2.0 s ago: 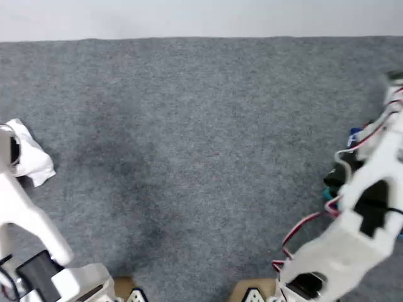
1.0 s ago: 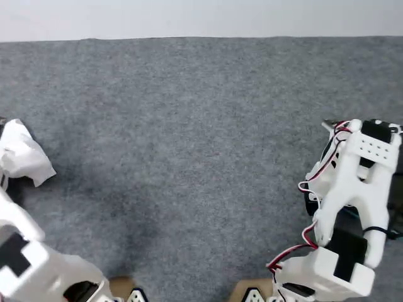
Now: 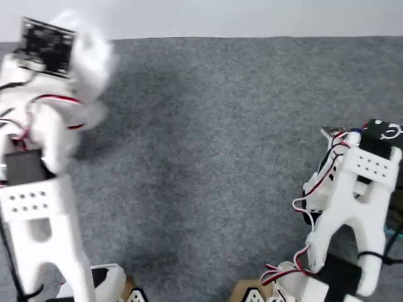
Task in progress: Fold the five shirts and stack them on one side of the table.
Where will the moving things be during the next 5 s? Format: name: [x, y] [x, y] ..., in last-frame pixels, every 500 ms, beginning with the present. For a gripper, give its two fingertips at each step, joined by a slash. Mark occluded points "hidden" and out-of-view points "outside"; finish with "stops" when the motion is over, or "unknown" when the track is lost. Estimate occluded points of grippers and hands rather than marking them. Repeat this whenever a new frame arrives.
white printed T-shirt: [72, 85] [176, 135] [159, 159] [159, 159] [159, 159] [159, 159] [159, 158] [159, 158] [159, 158] [159, 156] [162, 149]
left gripper: [71, 88]/[73, 94] [130, 130]/[126, 138] [57, 176]/[43, 176] [23, 188]/[13, 188] [26, 186]/[16, 186] [29, 184]/[19, 184] [35, 181]/[25, 181] [38, 181]/[28, 181] [40, 182]/[30, 182] [44, 180]/[34, 180] [71, 169]/[57, 164]
right gripper: [321, 209]/[329, 209] [311, 209]/[319, 209] [273, 190]/[283, 187] [252, 144]/[266, 134] [237, 141]/[250, 127] [221, 138]/[234, 119] [216, 134]/[228, 115] [217, 130]/[227, 115] [217, 129]/[224, 119] [219, 125]/[222, 120] [227, 105]/[230, 101]

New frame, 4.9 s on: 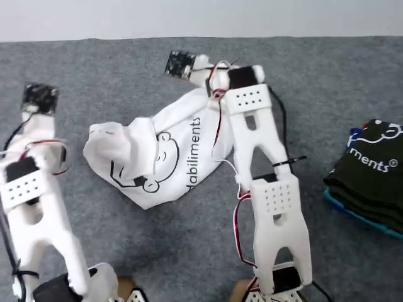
white printed T-shirt: [161, 148] [165, 149] [165, 149] [166, 149] [166, 148] [166, 147] [166, 146] [166, 145] [167, 145] [164, 131] [174, 139]
left gripper: [57, 171]/[44, 170] [128, 159]/[107, 142] [139, 166]/[113, 142] [140, 174]/[114, 146] [135, 171]/[111, 144] [133, 165]/[110, 140] [133, 160]/[112, 139] [132, 156]/[117, 142] [132, 155]/[127, 148] [116, 138]/[113, 133] [79, 138]/[77, 133]
right gripper: [225, 104]/[229, 99] [234, 109]/[238, 106] [234, 109]/[238, 105] [234, 108]/[238, 104] [234, 108]/[238, 104] [234, 108]/[238, 104] [234, 108]/[238, 104] [234, 108]/[238, 104] [234, 108]/[238, 104] [249, 99]/[253, 95] [267, 91]/[271, 87]

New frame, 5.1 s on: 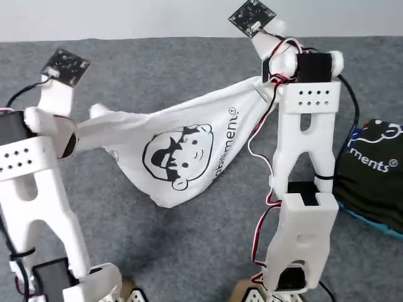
white printed T-shirt: [177, 142] [175, 138] [172, 133] [170, 129] [168, 190] [181, 181] [181, 145] [181, 128] [181, 147] [182, 158] [182, 165]
left gripper: [71, 140]/[69, 133] outside outside outside outside [106, 85]/[102, 81] [110, 53]/[106, 49] [117, 33]/[113, 29] [111, 83]/[108, 79] [111, 114]/[108, 110] [113, 137]/[110, 132]
right gripper: [271, 90]/[275, 86] [300, 88]/[305, 85] [329, 87]/[335, 83] [358, 85]/[365, 82] [337, 125]/[343, 123] [283, 114]/[288, 111] [266, 76]/[271, 72] [270, 61]/[274, 57] [278, 96]/[282, 93] [283, 118]/[287, 115] [287, 134]/[291, 130]

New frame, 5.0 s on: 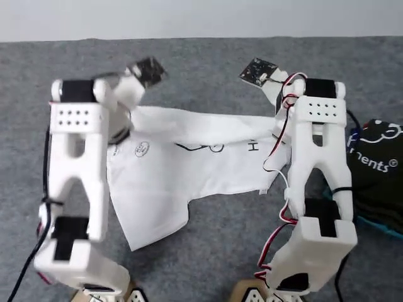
left gripper: [113, 137]/[110, 132] [116, 191]/[112, 187] [115, 203]/[111, 198] [116, 202]/[107, 192] [115, 191]/[102, 178] [115, 180]/[98, 165] [115, 179]/[98, 164] [115, 179]/[98, 164] [115, 179]/[98, 164] outside outside
right gripper: [287, 134]/[291, 130] [288, 154]/[292, 150] [288, 154]/[292, 150] [288, 152]/[299, 145] [286, 143]/[298, 135] [284, 134]/[297, 125] [276, 145]/[292, 136] [276, 124]/[291, 116] [265, 125]/[280, 116] [216, 176]/[225, 161] [167, 226]/[170, 205]

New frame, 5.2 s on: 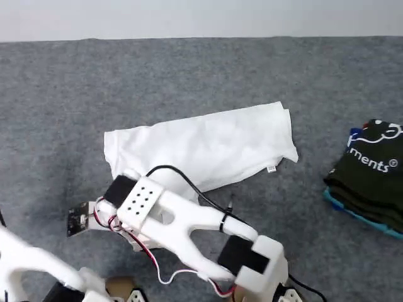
white printed T-shirt: [189, 164] [188, 166] [188, 168] [189, 166] [190, 162] [192, 159] [195, 157] [196, 156] stops
right gripper: [147, 246]/[148, 223] [147, 246]/[147, 230] [146, 246]/[147, 237] [147, 235]/[147, 229] [148, 218]/[149, 212] [149, 200]/[150, 194] [156, 173]/[157, 168] [162, 162]/[163, 154] [164, 173]/[165, 159] [166, 174]/[168, 159] [169, 173]/[171, 158]

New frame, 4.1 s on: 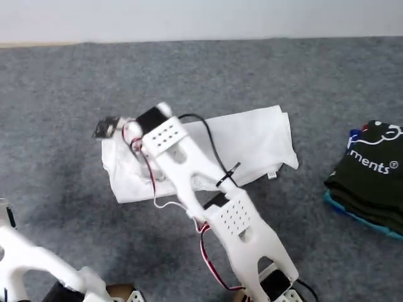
white printed T-shirt: [196, 157] [197, 155] [198, 154] [199, 153] [199, 153] [199, 153] [199, 153] [199, 153] [186, 154] [170, 154] [154, 155]
right gripper: [164, 175]/[166, 160] [167, 174]/[168, 159] [169, 173]/[171, 158] [172, 172]/[174, 157] [213, 151]/[224, 143] [255, 131]/[273, 129] [269, 134]/[290, 133] [275, 142]/[284, 142] [230, 147]/[236, 146] [174, 152]/[178, 149] [117, 157]/[121, 152]

